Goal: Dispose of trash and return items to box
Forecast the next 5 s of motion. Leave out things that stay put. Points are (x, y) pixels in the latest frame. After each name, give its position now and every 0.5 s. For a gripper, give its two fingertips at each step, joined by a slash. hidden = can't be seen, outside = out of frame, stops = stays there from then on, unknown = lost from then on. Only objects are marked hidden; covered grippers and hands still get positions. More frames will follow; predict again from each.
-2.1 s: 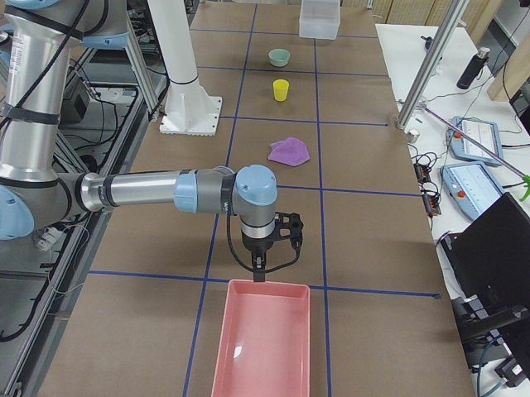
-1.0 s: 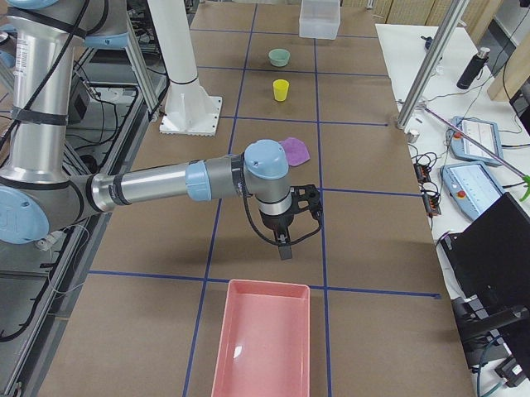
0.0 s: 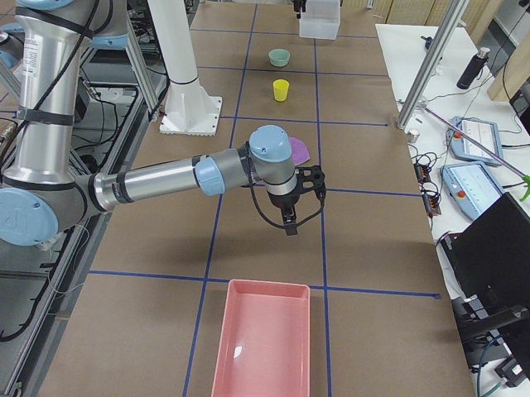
pale green bowl: (279, 57) (279, 57) (279, 57) (282, 50) (289, 38) (296, 24) (313, 4) (319, 7) (320, 13) (320, 20) (320, 23)
robot's left gripper: (302, 16)/(297, 22) (289, 38)/(285, 45) (282, 51)/(278, 56) (280, 55)/(280, 56) (285, 45)/(285, 45) (297, 21)/(297, 21) (313, 2)/(313, 2) (319, 4)/(319, 4) (319, 16)/(319, 16) (319, 18)/(319, 19) (325, 5)/(324, 12)

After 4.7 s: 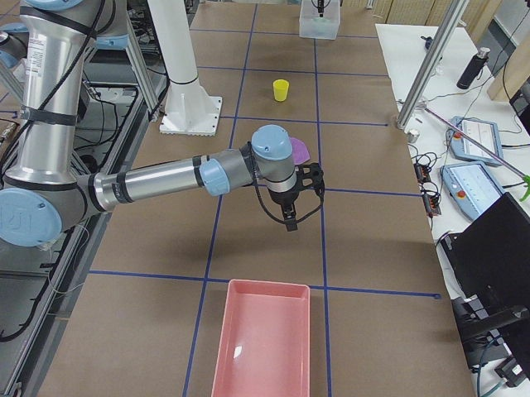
yellow cup: (281, 90) (281, 90) (281, 90) (281, 90) (281, 90) (281, 90) (288, 76) (299, 57) (309, 39) (315, 25) (320, 14)
robot's left gripper: (321, 15)/(321, 18) outside/(326, 6) outside/(317, 4) (305, 38)/(303, 41) (290, 70)/(286, 75) (281, 83)/(278, 89) (280, 89)/(279, 90) (287, 77)/(287, 77) (308, 42)/(308, 42) (321, 9)/(321, 9) outside

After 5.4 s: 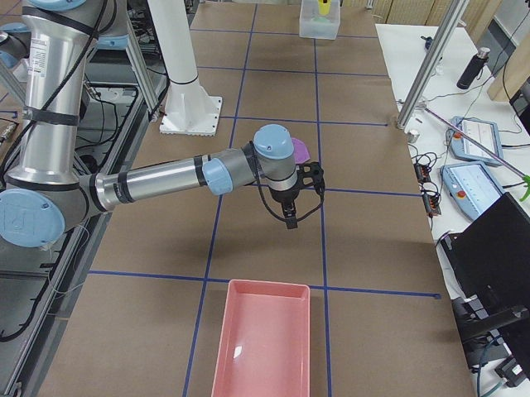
yellow cup: (324, 6) (322, 13) (320, 20) stops
robot's left gripper: (324, 5)/(324, 5) (322, 15)/(322, 15) (320, 18)/(319, 19) (326, 9)/(323, 16) outside outside outside outside outside stops
robot's right gripper: (288, 201)/(293, 226) (289, 200)/(294, 225) (289, 200)/(294, 225) (289, 199)/(294, 224) (288, 186)/(291, 210) (292, 165)/(293, 187) (293, 136)/(291, 154) (288, 117)/(286, 132) (290, 119)/(289, 132) (293, 131)/(293, 141) (293, 137)/(293, 143)

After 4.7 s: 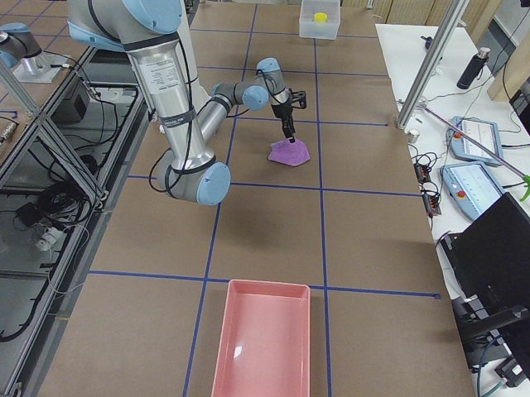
purple cloth: (290, 151) (290, 151) (295, 150) (304, 149) (308, 170) (307, 223) (274, 271) (244, 317) (255, 328) (266, 339) (268, 339)
robot's right gripper: (293, 134)/(293, 143) (293, 138)/(293, 143) (293, 140)/(293, 140) (302, 129)/(302, 130) (324, 145)/(324, 146) (318, 207)/(319, 208) (286, 282)/(286, 283) (256, 311)/(256, 312) (280, 325)/(280, 326) (278, 327)/(278, 329) (289, 282)/(293, 311)

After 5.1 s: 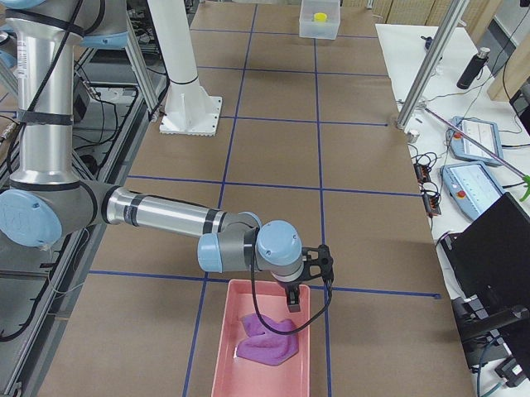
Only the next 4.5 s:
robot's right gripper: (292, 271)/(296, 302) (282, 237)/(282, 266) (261, 253)/(259, 282) (254, 256)/(255, 285) (255, 252)/(257, 281) (256, 246)/(258, 276) (256, 245)/(258, 274) stops

